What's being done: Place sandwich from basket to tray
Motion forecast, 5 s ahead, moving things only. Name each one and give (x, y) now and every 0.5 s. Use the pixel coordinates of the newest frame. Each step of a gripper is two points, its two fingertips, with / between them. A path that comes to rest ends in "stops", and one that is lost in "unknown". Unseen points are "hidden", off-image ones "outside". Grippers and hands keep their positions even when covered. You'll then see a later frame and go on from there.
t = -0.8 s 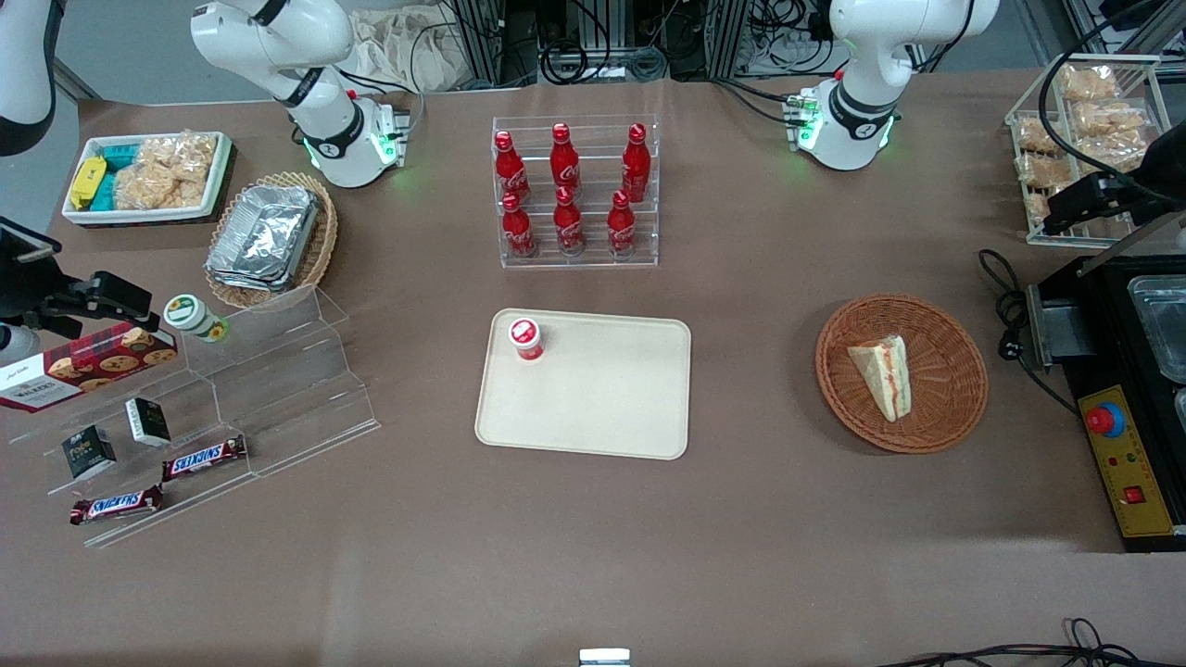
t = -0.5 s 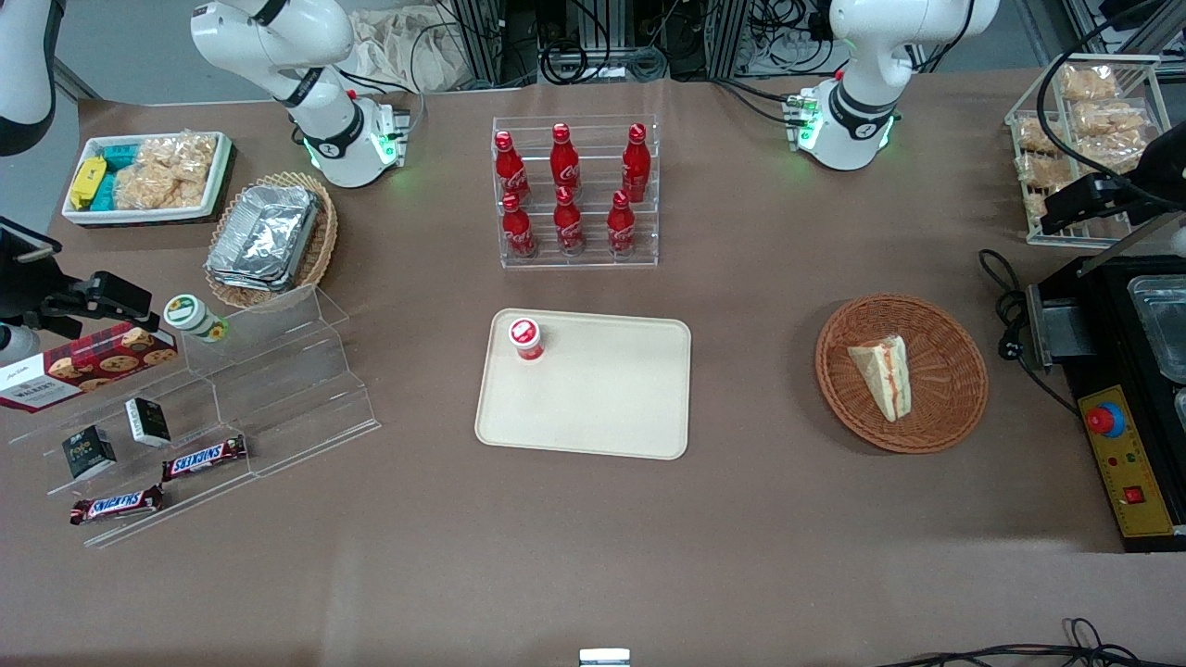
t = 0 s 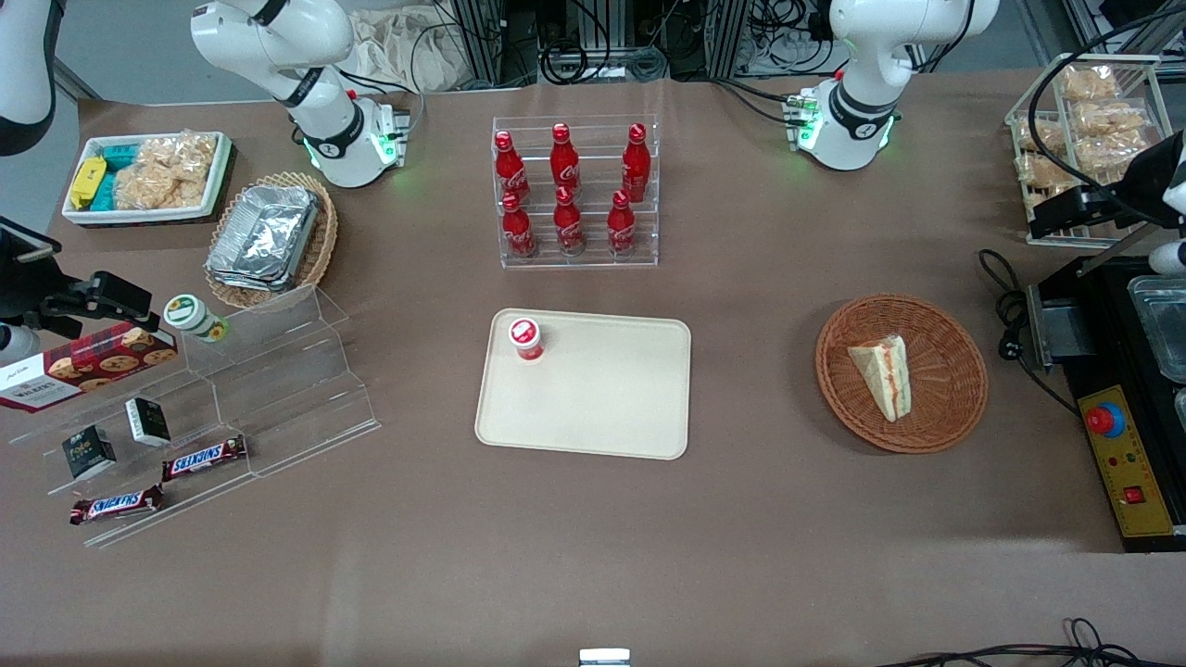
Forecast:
wrapped triangular sandwich: (882, 374) (882, 374) (882, 374) (882, 374) (882, 374) (882, 374) (885, 376) (904, 370) (920, 333) (880, 278) (776, 281)
gripper: (1036, 242)/(1110, 231) (1016, 275)/(1084, 260) (985, 325)/(1044, 302) (952, 357)/(1004, 333) (901, 378)/(948, 355) (878, 380)/(924, 359) (879, 378)/(908, 364) (904, 377)/(916, 371) (933, 328)/(947, 323) (888, 266)/(904, 262) (769, 273)/(784, 269)

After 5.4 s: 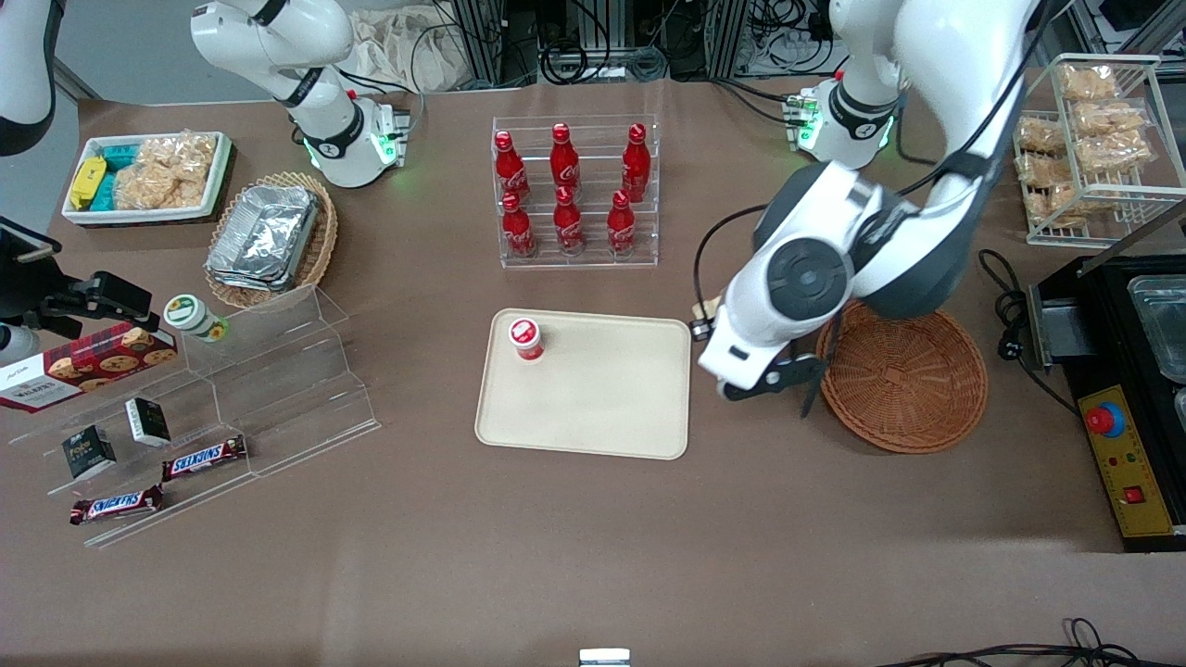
wrapped triangular sandwich: (721, 332) hidden hidden hidden (656, 384) stops
gripper: (724, 329)/(738, 325) (674, 360)/(686, 356) (658, 376)/(669, 371) (648, 383)/(669, 376) (642, 398)/(689, 375) (732, 372)/(784, 335) (840, 343)/(896, 304) (953, 329)/(1019, 304) (1033, 284)/(1108, 271) (1050, 246)/(1126, 236) (1054, 245)/(1129, 235)

